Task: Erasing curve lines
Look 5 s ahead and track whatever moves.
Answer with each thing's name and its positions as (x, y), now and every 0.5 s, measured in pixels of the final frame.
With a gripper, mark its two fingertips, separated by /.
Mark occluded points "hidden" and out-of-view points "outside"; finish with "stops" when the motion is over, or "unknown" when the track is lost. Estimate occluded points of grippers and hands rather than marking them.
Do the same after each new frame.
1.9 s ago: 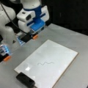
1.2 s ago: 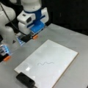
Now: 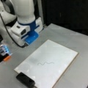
gripper: (26, 46)/(35, 39) (17, 51)/(28, 43) (16, 56)/(27, 49) (11, 66)/(22, 57) (11, 72)/(22, 63) (13, 76)/(23, 66) (15, 78)/(25, 68) (17, 81)/(26, 70) (17, 82)/(27, 72) (19, 84)/(28, 73) (21, 85)/(30, 75)

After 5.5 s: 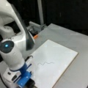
black whiteboard eraser: (26, 80) (26, 80) (26, 80) (25, 80) (25, 80) (25, 80) (26, 81) (26, 80) (26, 77) (26, 75) (29, 71)
gripper: (21, 86)/(30, 75) (20, 86)/(29, 76) (20, 86)/(29, 76) (22, 84)/(28, 78) (22, 84)/(28, 78) (22, 84)/(28, 78) (22, 84)/(28, 78) (22, 82)/(28, 77) (21, 79)/(28, 74) (22, 75)/(29, 71) (25, 70)/(32, 67)

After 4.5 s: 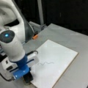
black whiteboard eraser: (26, 75) (29, 70) (30, 67) (31, 66) (33, 65) (33, 66) (32, 66) (33, 66) (36, 66) (39, 66) (39, 66)
gripper: (22, 74)/(29, 70) (25, 70)/(32, 66) (27, 66)/(33, 63) (28, 64)/(35, 62) (30, 64)/(36, 61) (30, 64)/(36, 61) (29, 64)/(35, 62) (30, 65)/(36, 62) (33, 65)/(39, 62) (36, 65)/(42, 62) (37, 65)/(43, 62)

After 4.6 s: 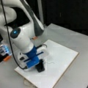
black whiteboard eraser: (39, 66) (39, 66) (40, 65) (40, 65) (41, 65) (43, 65) (46, 64) (51, 64) (56, 63) (60, 63) (59, 63)
gripper: (36, 65)/(42, 62) (37, 65)/(43, 62) (37, 65)/(43, 62) (37, 65)/(43, 62) (38, 64)/(44, 61) (40, 64)/(46, 61) (43, 63)/(48, 60) (48, 63)/(54, 60) (53, 63)/(59, 59) (58, 62)/(64, 59) (56, 62)/(63, 60)

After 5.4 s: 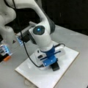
black whiteboard eraser: (54, 64) (45, 64) (33, 66) (23, 70) (24, 75) (27, 79) (29, 80) (29, 81) (29, 82) stops
gripper: (50, 64)/(57, 61) (42, 64)/(48, 61) (30, 66)/(36, 62) (20, 71)/(26, 66) (18, 78)/(24, 72) (24, 83)/(30, 76) (26, 84)/(31, 78) (25, 85)/(31, 78) (23, 87)/(32, 76) (20, 83)/(30, 73) (22, 73)/(32, 64)

